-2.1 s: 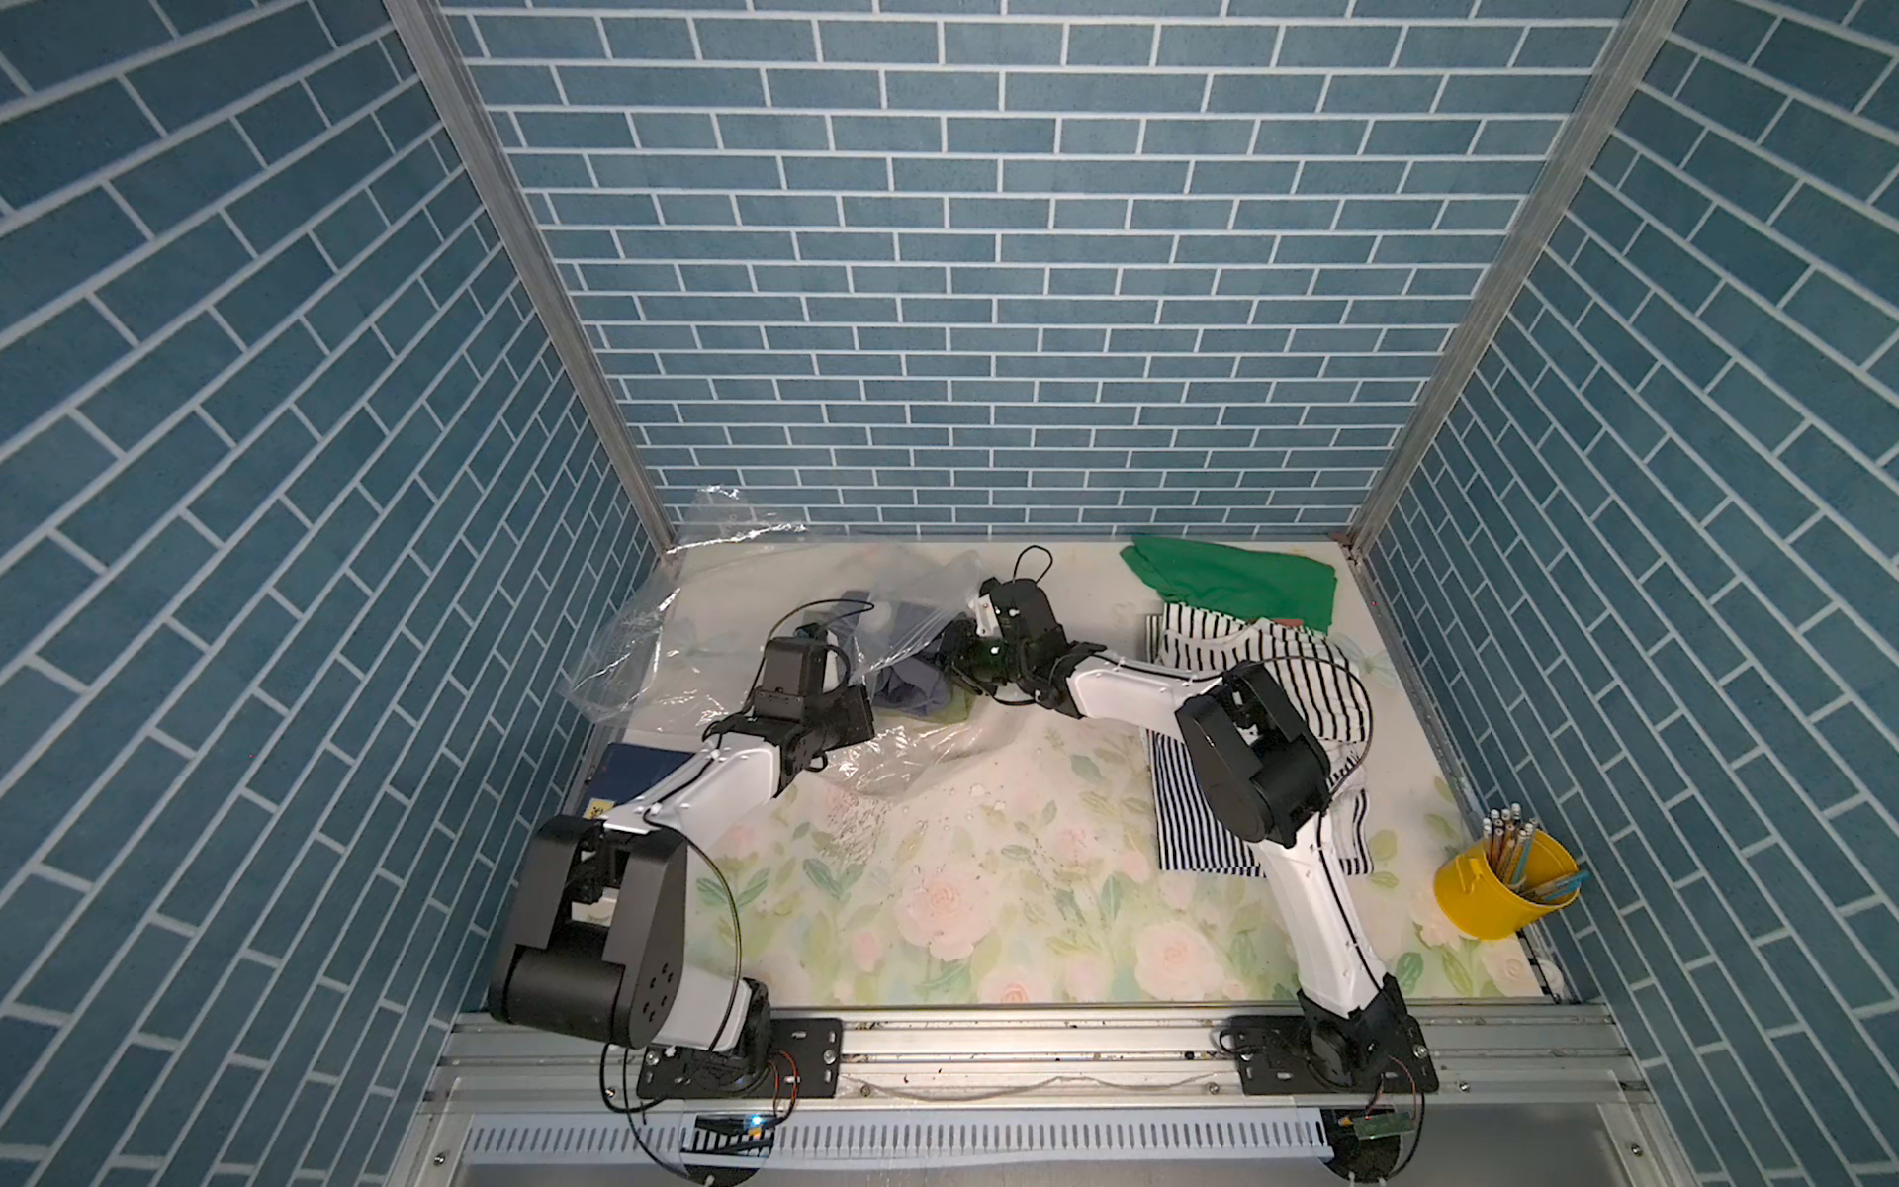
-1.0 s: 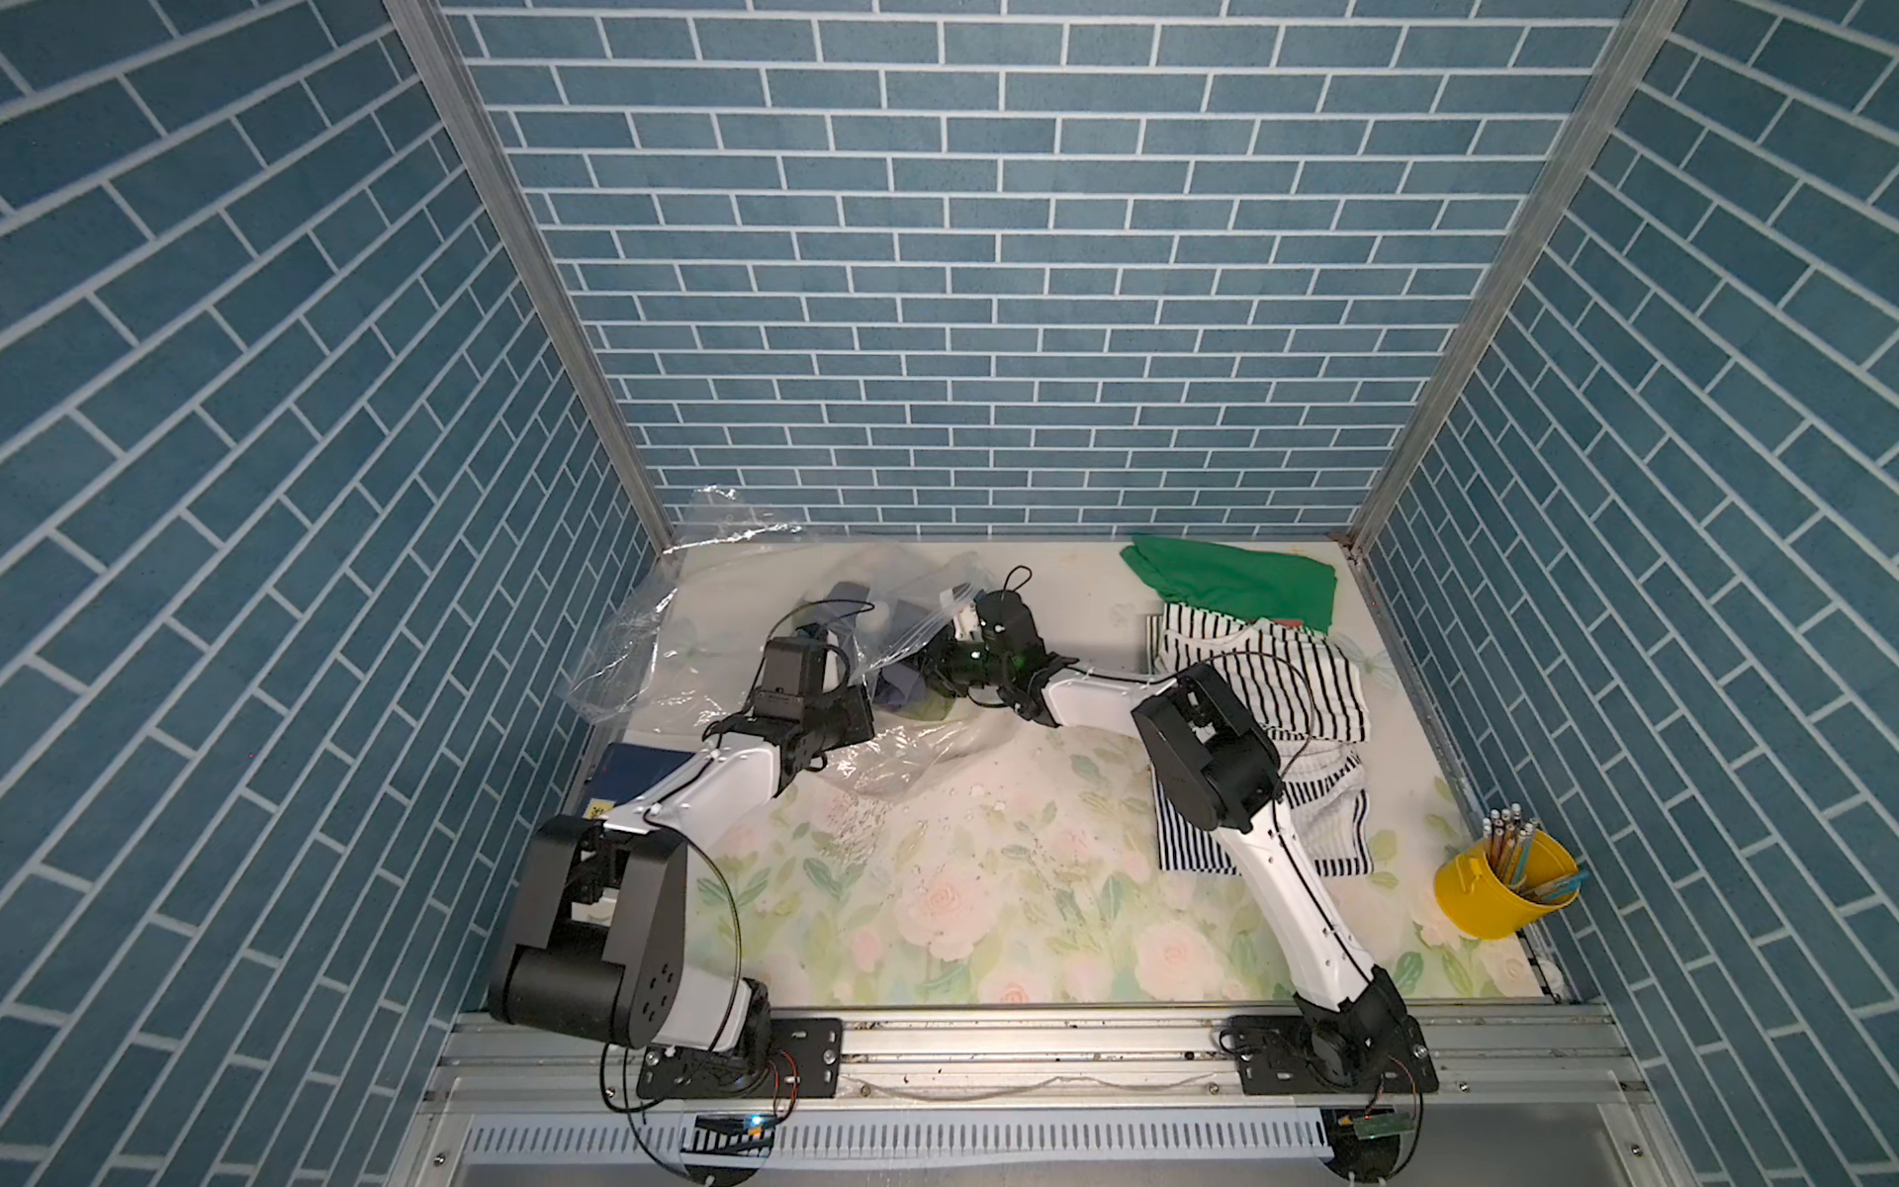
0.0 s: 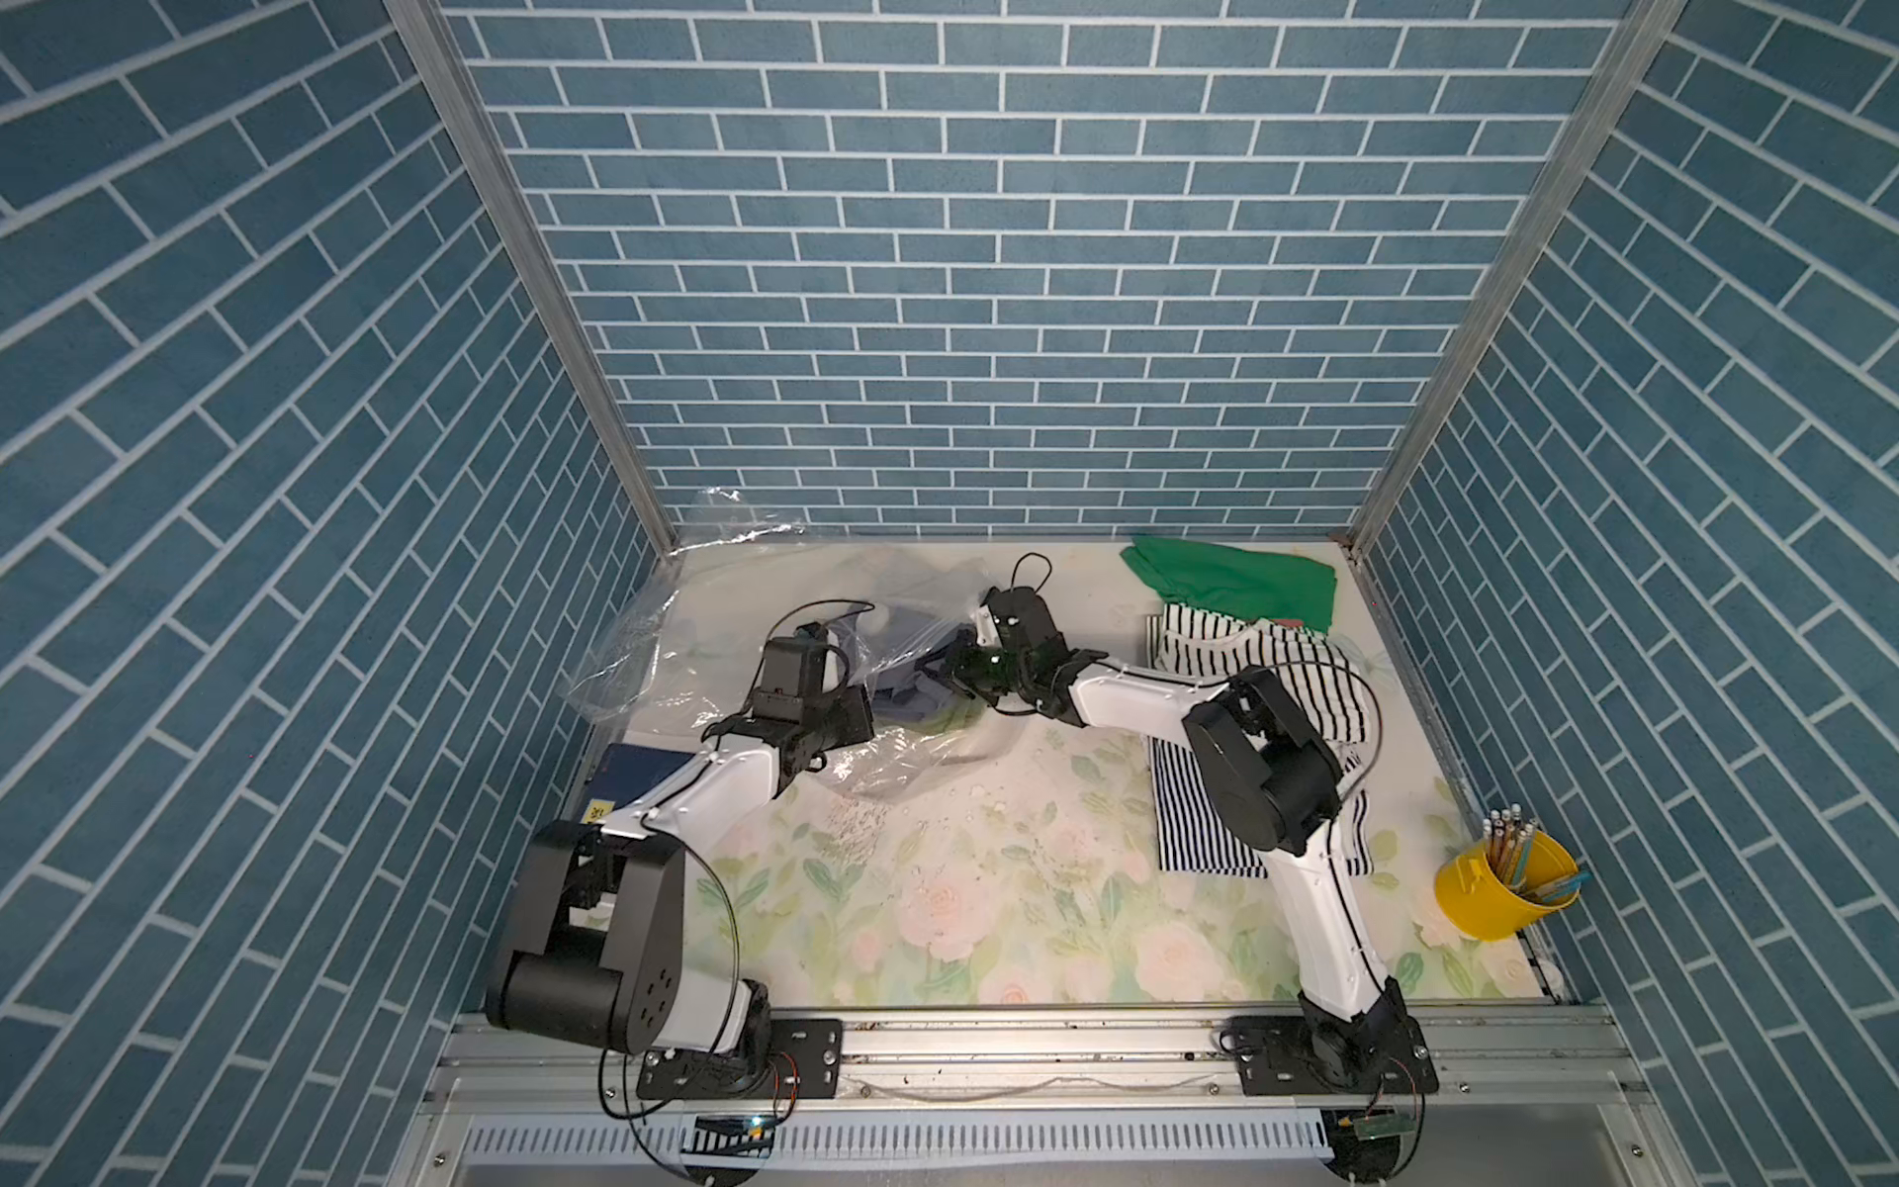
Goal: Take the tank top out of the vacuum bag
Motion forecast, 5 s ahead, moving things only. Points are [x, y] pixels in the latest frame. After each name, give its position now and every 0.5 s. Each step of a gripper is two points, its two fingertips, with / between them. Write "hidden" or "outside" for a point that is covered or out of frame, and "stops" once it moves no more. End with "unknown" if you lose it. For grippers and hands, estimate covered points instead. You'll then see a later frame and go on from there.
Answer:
clear plastic vacuum bag: [792, 659] [817, 656] [836, 656] stops
slate blue tank top: [905, 662] [925, 669] [971, 680] [1049, 699] [1125, 754] [1173, 782] [1196, 767] [1218, 776] [1243, 783] stops
olive green tank top: [908, 683] [920, 690] [937, 691] stops
robot's right gripper: [919, 667]/[922, 669] [945, 670]/[949, 672] [1010, 663]/[1015, 664] [1069, 678]/[1073, 679] [1152, 765]/[1158, 765] [1192, 744]/[1199, 743] [1222, 739]/[1229, 739] [1284, 766]/[1292, 766] [1276, 765]/[1351, 763] [1222, 704]/[1282, 720] [1181, 763]/[1223, 785]

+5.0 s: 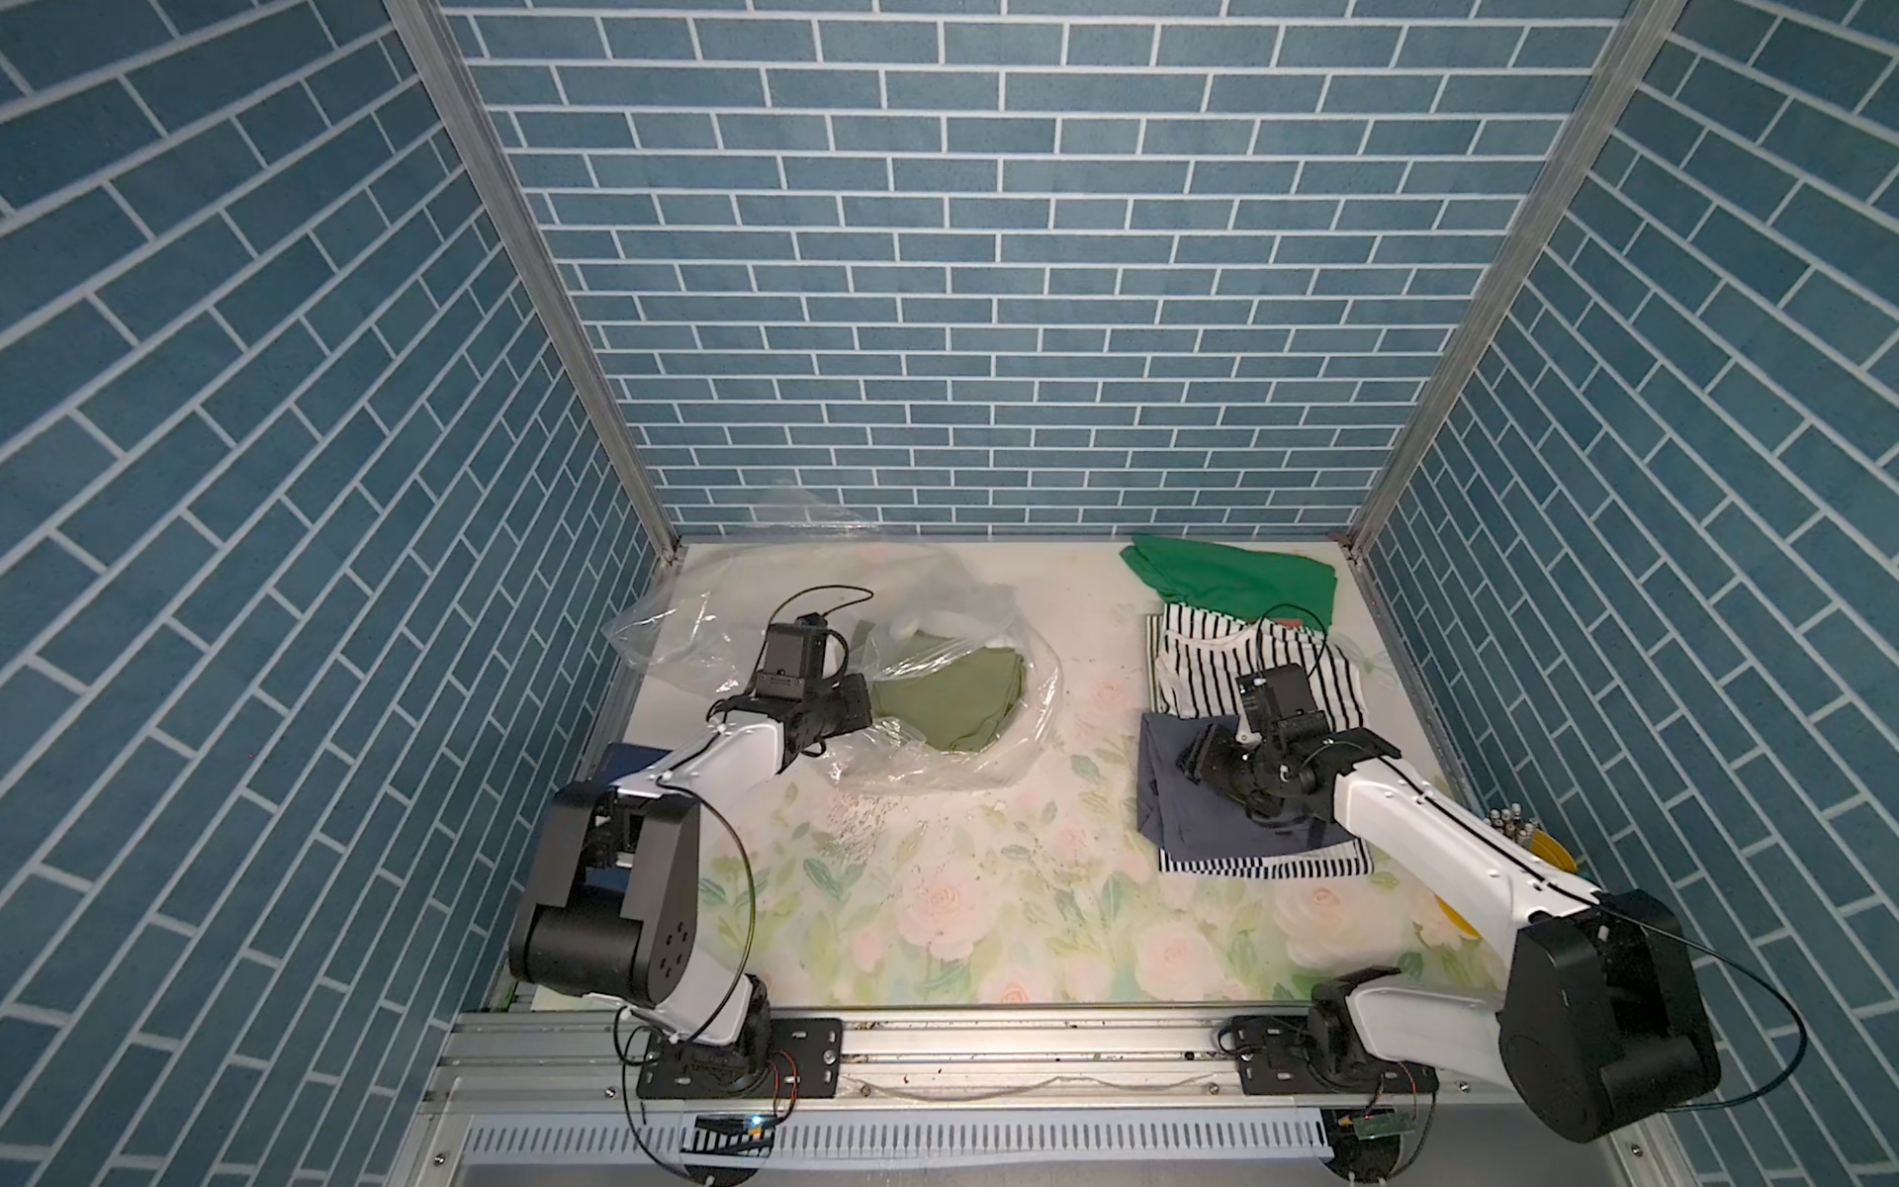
robot's left gripper: [859, 702]/[860, 702] [857, 694]/[858, 694] [856, 691]/[857, 691] [864, 689]/[864, 689] [869, 698]/[870, 698] [873, 702]/[874, 702] [874, 704]/[875, 704] [907, 732]/[908, 731] stops
robot's right gripper: [1181, 763]/[1223, 785] [1005, 661]/[1043, 673] [962, 681]/[1001, 698] [968, 692]/[1009, 713] [928, 681]/[958, 696] [903, 683]/[937, 687] [964, 722]/[967, 722] [967, 724]/[980, 725] [964, 712]/[996, 730] [921, 676]/[949, 690] [916, 695]/[950, 712]

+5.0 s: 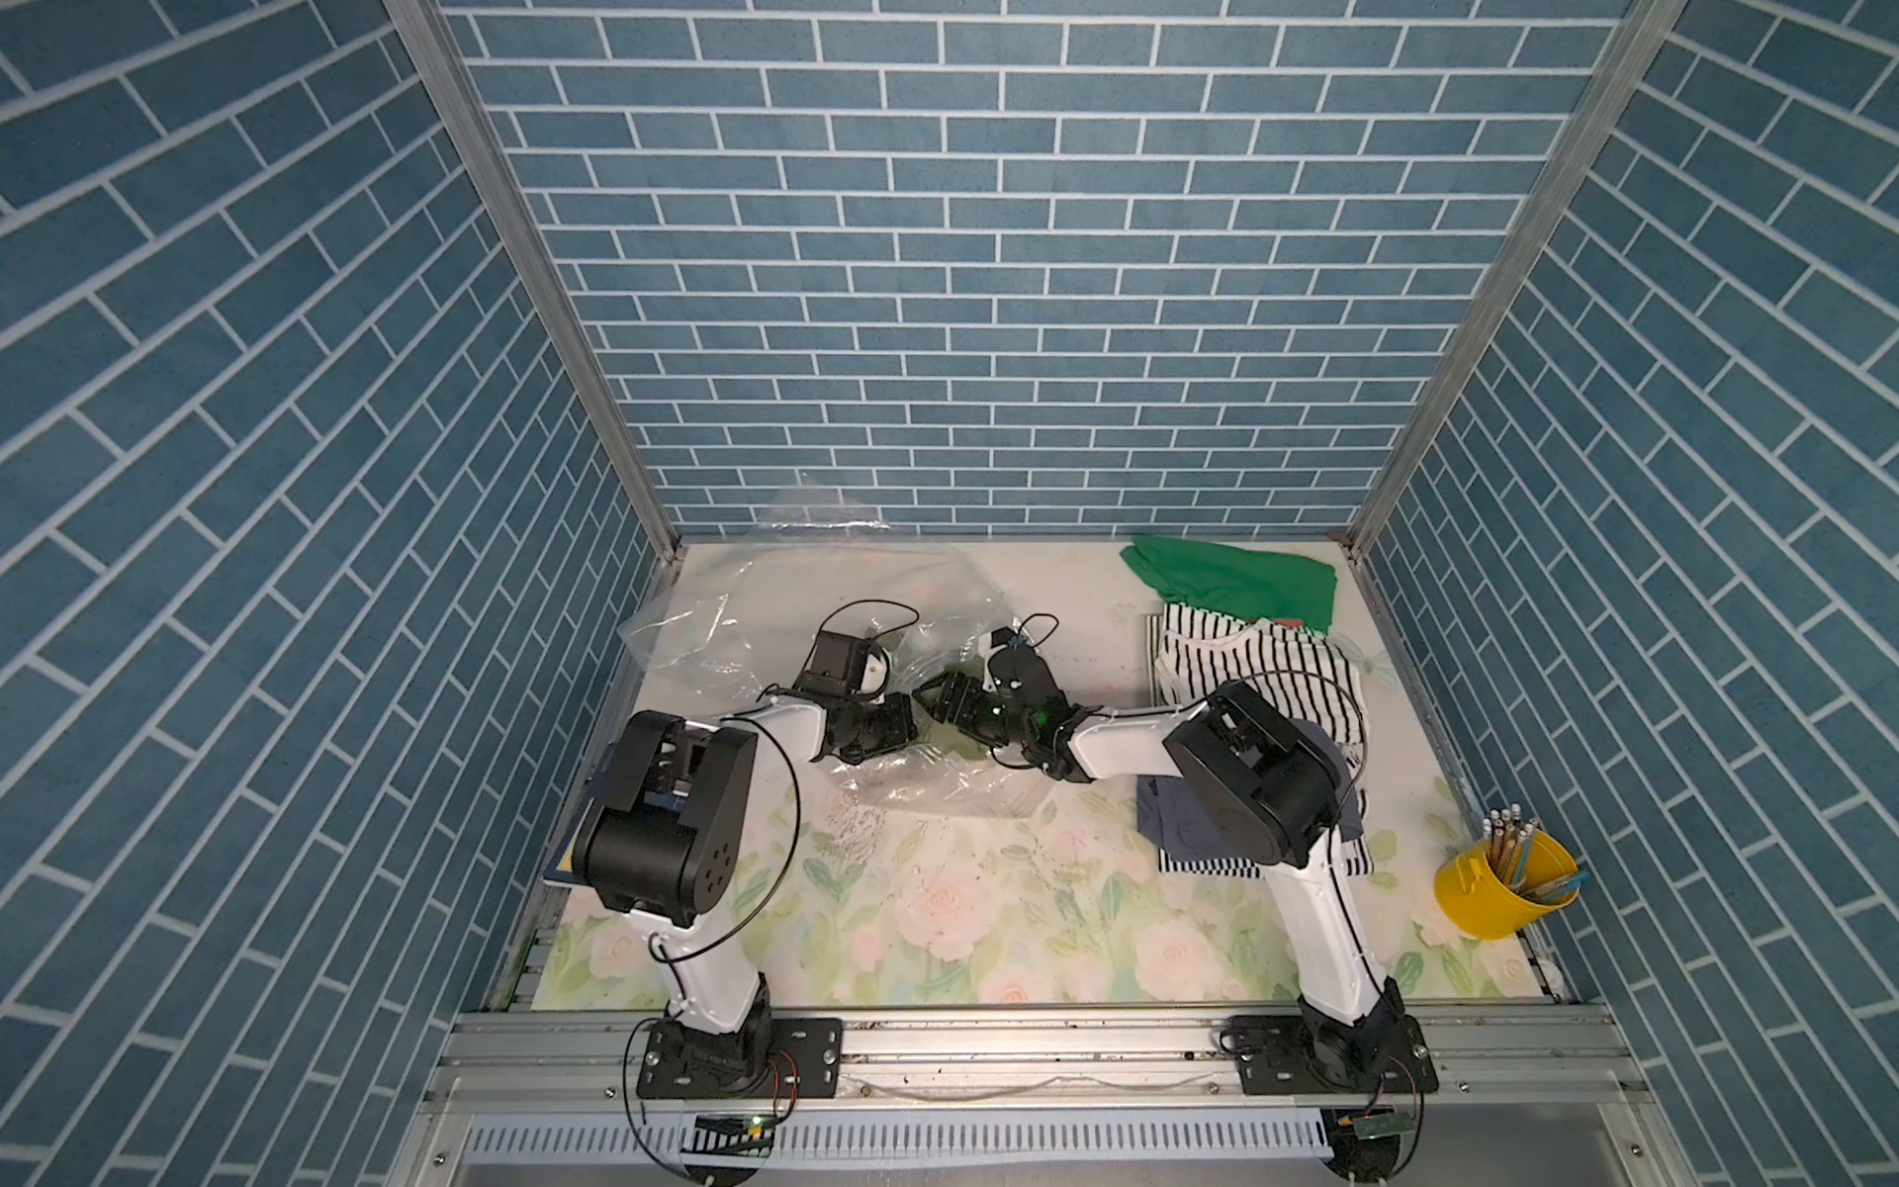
olive green tank top: [946, 703] [944, 703] [966, 706] [1018, 702] [1089, 674] [1150, 647] [1184, 638] [1197, 654] [1201, 665] [1211, 668] [1219, 670]
robot's left gripper: [916, 734]/[917, 734] [910, 732]/[911, 732] [901, 717]/[902, 716] [897, 714]/[899, 714] [883, 706]/[884, 706] [870, 699]/[871, 698] [870, 697]/[871, 696] [878, 700]/[879, 699] stops
robot's right gripper: [915, 694]/[947, 711] [936, 704]/[940, 706] [977, 718]/[982, 719] [1027, 699]/[1032, 700] [1123, 665]/[1128, 667] [1177, 615]/[1182, 617] [1197, 605]/[1202, 607] [1229, 637]/[1235, 639] [1237, 674]/[1243, 676] [1248, 649]/[1302, 667] [1302, 673]/[1347, 705]

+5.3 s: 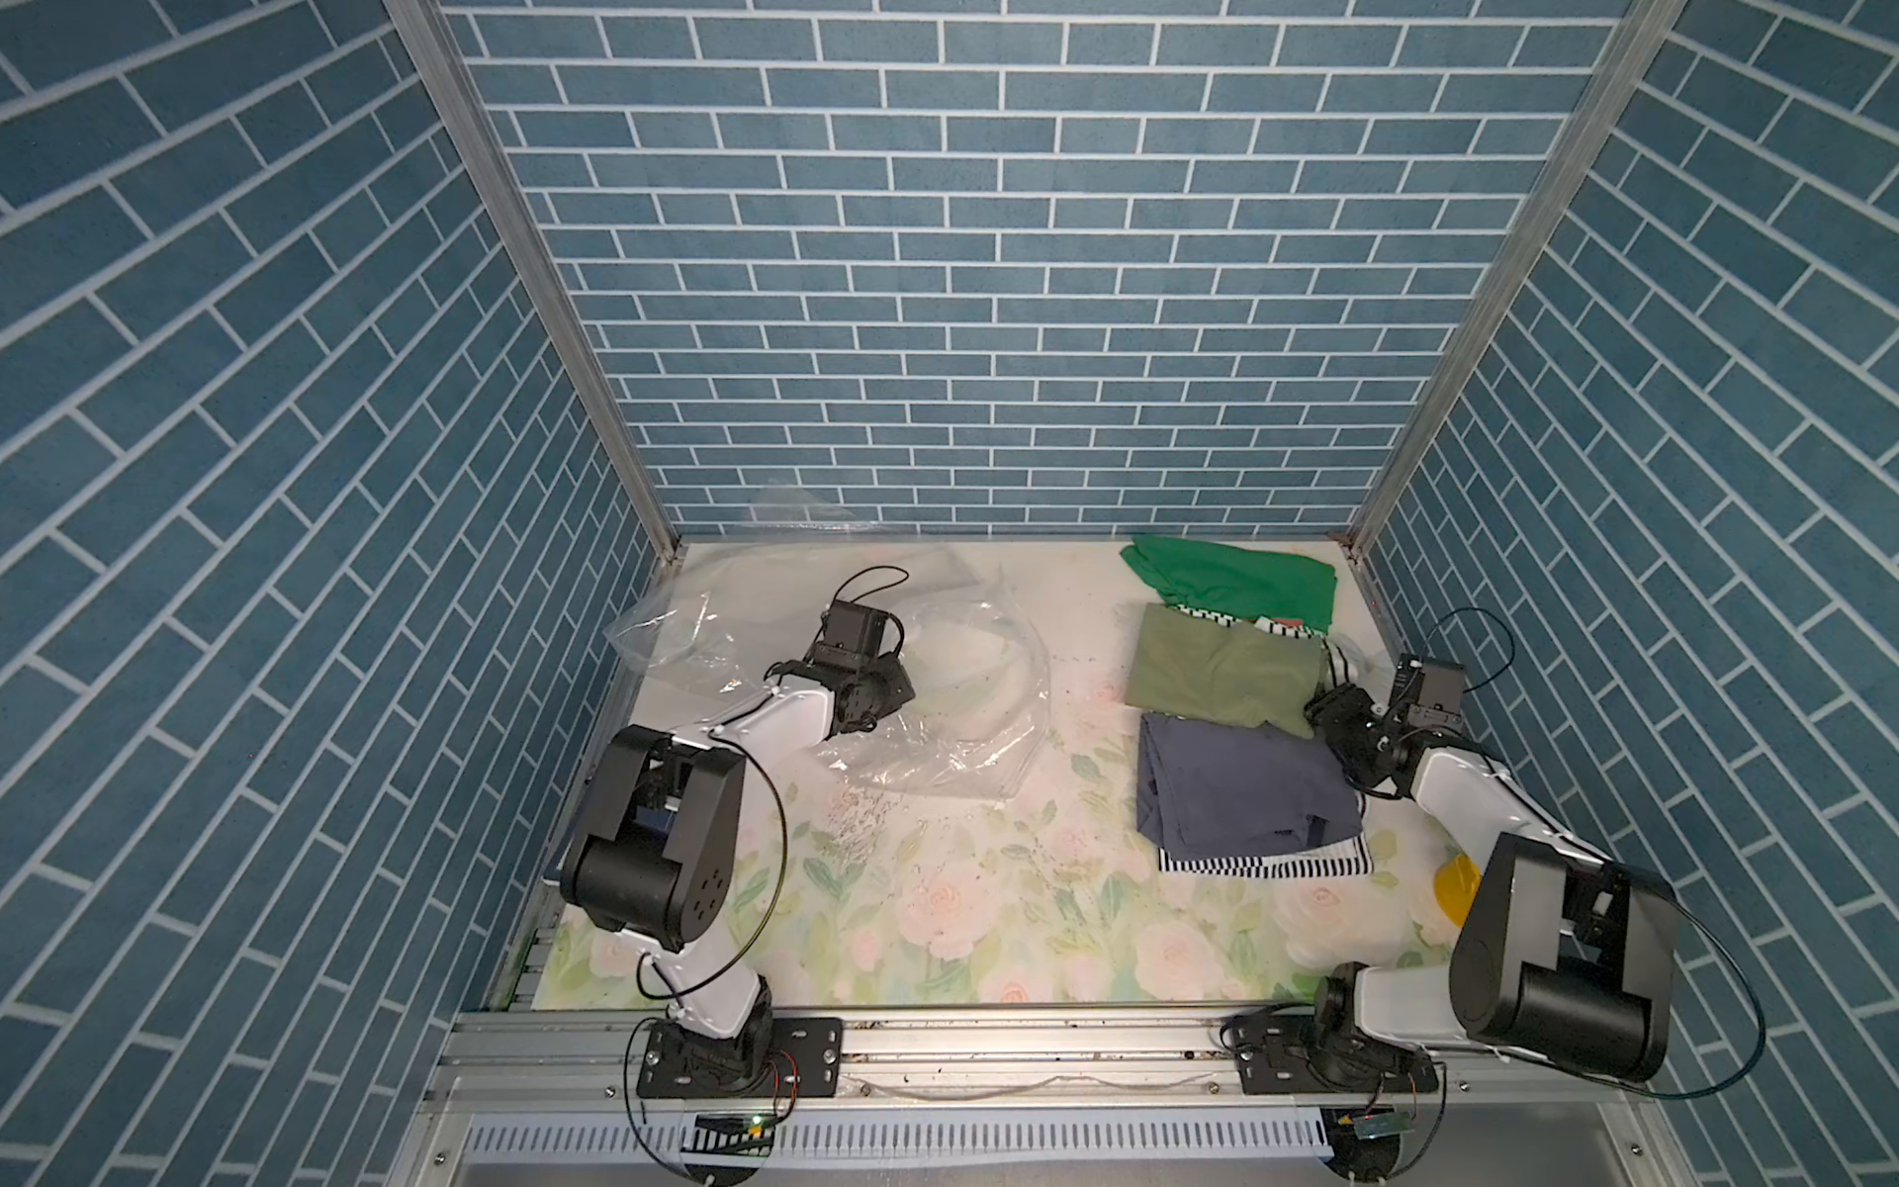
robot's left gripper: [892, 693]/[893, 692] [902, 682]/[903, 682] [904, 682]/[905, 681] [902, 685]/[902, 685] [902, 675]/[904, 674] [912, 673]/[913, 672] [893, 673]/[938, 650] [872, 613]/[937, 589] [848, 658]/[910, 630] [897, 683]/[960, 662] [809, 648]/[881, 633]
robot's right gripper: [1309, 706]/[1337, 744] [1324, 668]/[1343, 702] [1301, 694]/[1302, 695] [1322, 663]/[1323, 664] [1330, 647]/[1369, 683] [1256, 670]/[1293, 700] [1268, 649]/[1305, 679] [1268, 621]/[1312, 651] [1257, 608]/[1310, 637] [1281, 624]/[1342, 655] [1286, 664]/[1351, 688]

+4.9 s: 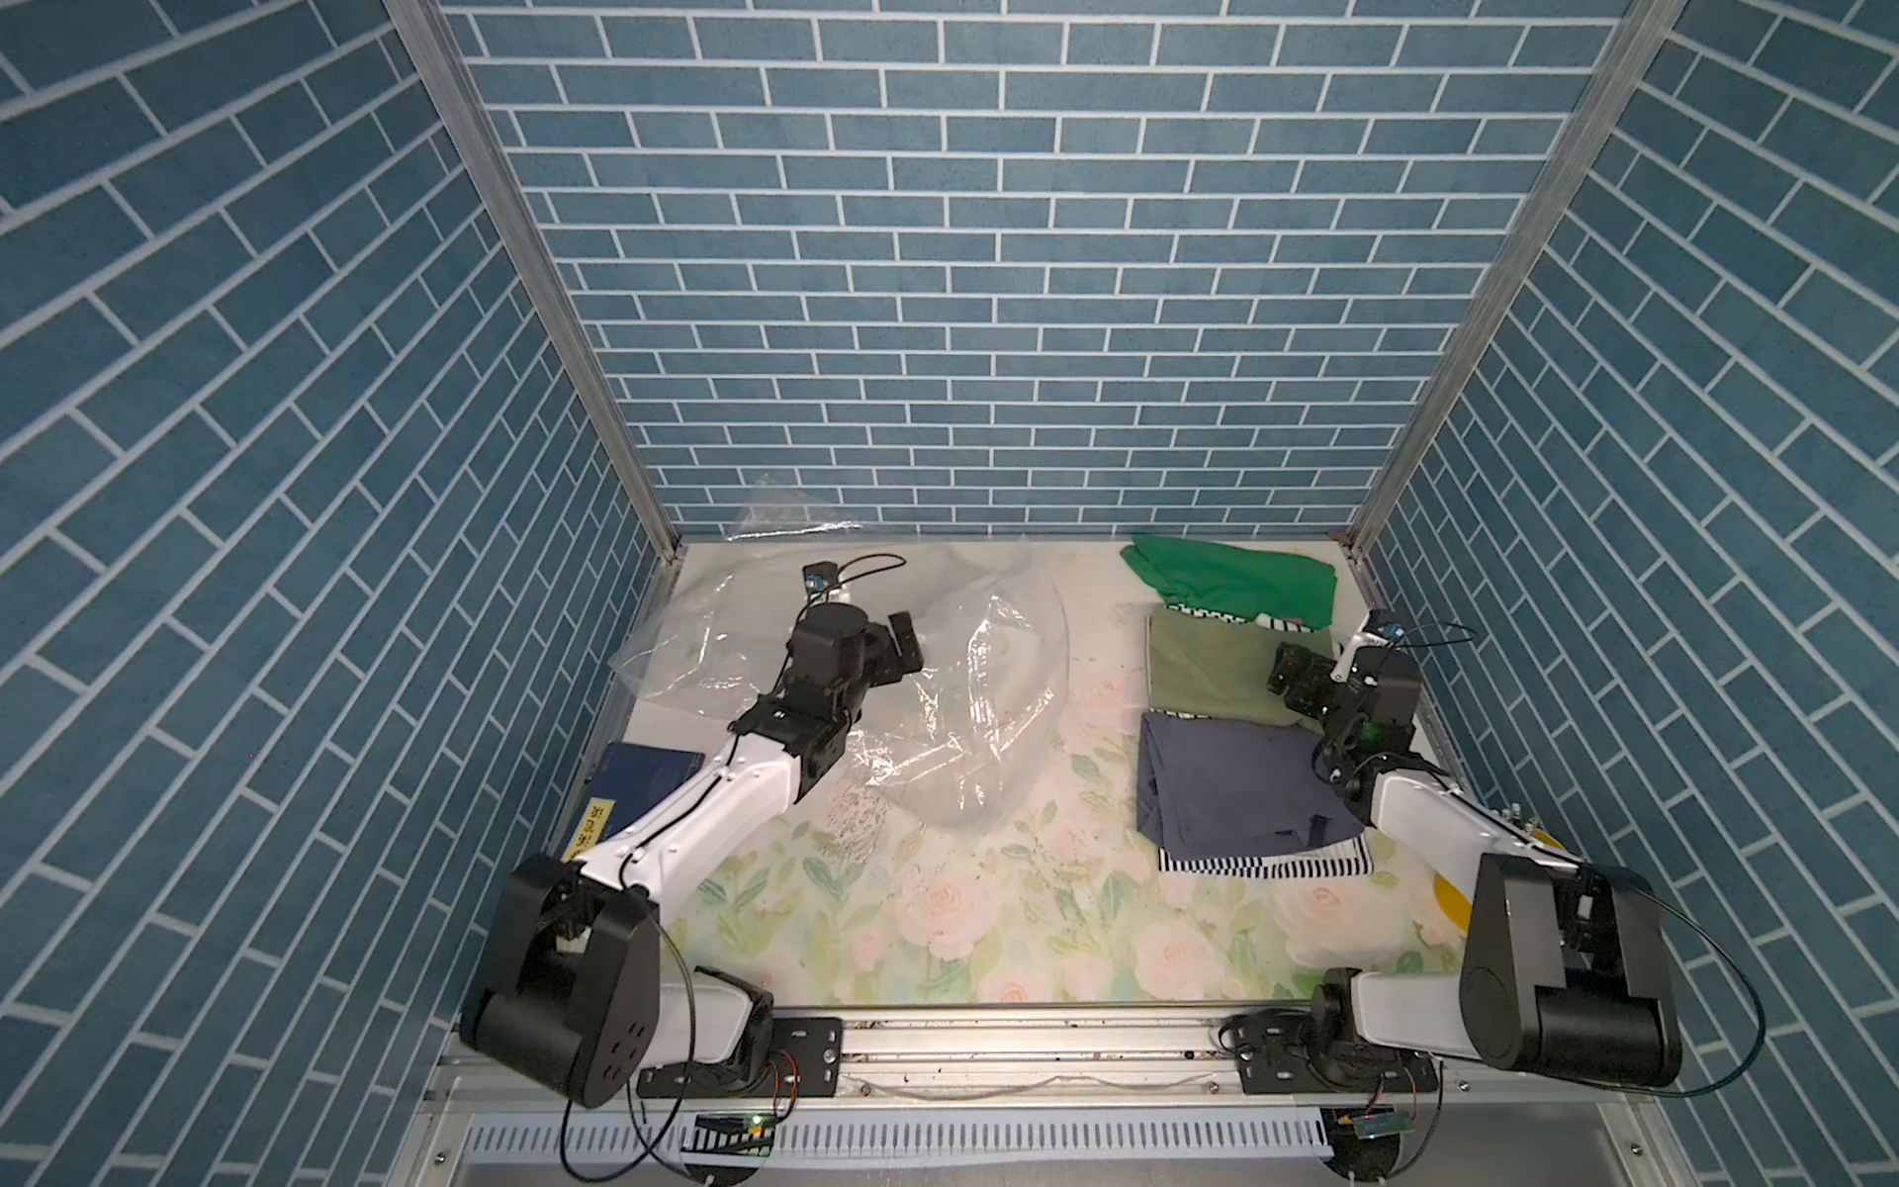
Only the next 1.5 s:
robot's left gripper: [837, 633]/[908, 618] [742, 697]/[815, 681] stops
robot's right gripper: [1286, 649]/[1350, 675] [1283, 707]/[1357, 726] [1271, 691]/[1348, 703] [1271, 691]/[1348, 703]

